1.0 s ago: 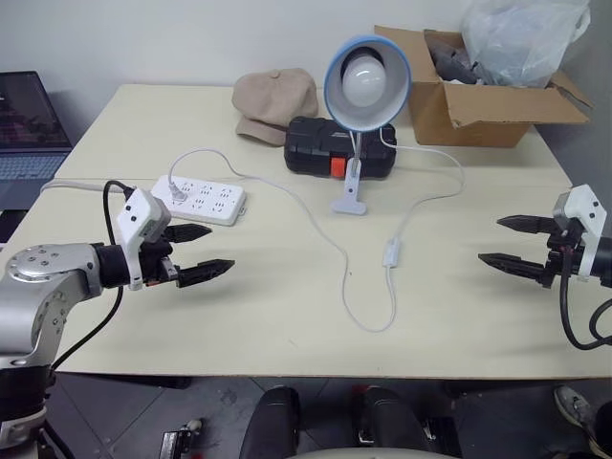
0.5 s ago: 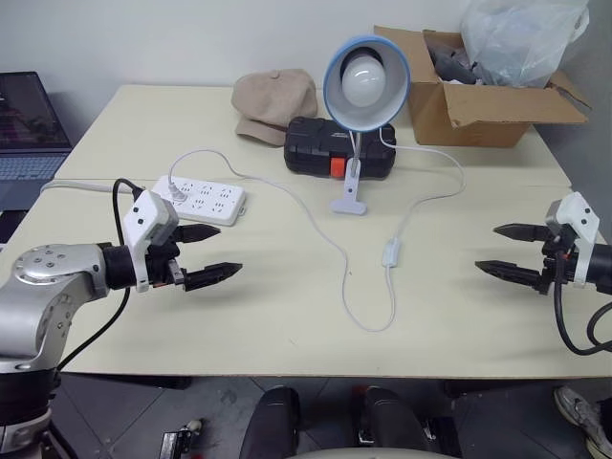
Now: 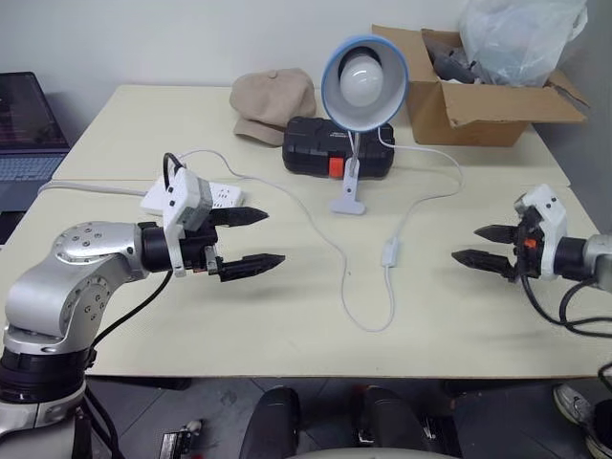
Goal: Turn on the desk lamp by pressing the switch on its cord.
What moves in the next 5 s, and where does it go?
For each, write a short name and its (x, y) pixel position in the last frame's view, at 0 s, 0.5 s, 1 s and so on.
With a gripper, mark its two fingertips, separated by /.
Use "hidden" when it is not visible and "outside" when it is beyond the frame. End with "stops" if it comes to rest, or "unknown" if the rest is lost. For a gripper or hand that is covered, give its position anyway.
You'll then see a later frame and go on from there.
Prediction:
white inline cord switch: (391, 252) (391, 252) (391, 252) (391, 252) (387, 240) (384, 227) (379, 220) (366, 237) stops
left gripper: (269, 215)/(286, 257) (296, 245)/(306, 290) (302, 250)/(311, 296) (302, 253)/(311, 300) (317, 242)/(325, 278) (332, 230)/(340, 256) (350, 226)/(358, 242) (358, 229)/(368, 241) (361, 235)/(374, 251) (366, 244)/(378, 252) (366, 248)/(379, 253)
right gripper: (473, 231)/(451, 254) (410, 238)/(400, 235) (400, 240)/(383, 235) (395, 243)/(374, 235) (389, 228)/(374, 221) (383, 212)/(375, 207) (377, 203)/(373, 198) (361, 220)/(358, 215) stops

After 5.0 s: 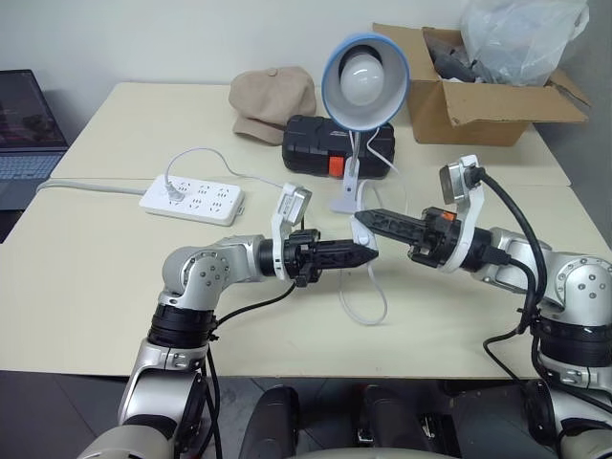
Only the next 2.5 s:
white inline cord switch: (364, 236) (367, 236) (367, 240) (367, 240) (370, 240) (377, 238)
left gripper: (366, 248)/(379, 253) (364, 242)/(377, 250) (372, 246)/(382, 249) (374, 247)/(382, 249) (357, 257)/(368, 274) (334, 271)/(346, 313)
right gripper: (358, 219)/(354, 214) (361, 217)/(358, 212) (361, 220)/(357, 216) (361, 221)/(357, 217) (365, 222)/(361, 219) (374, 224)/(370, 220)

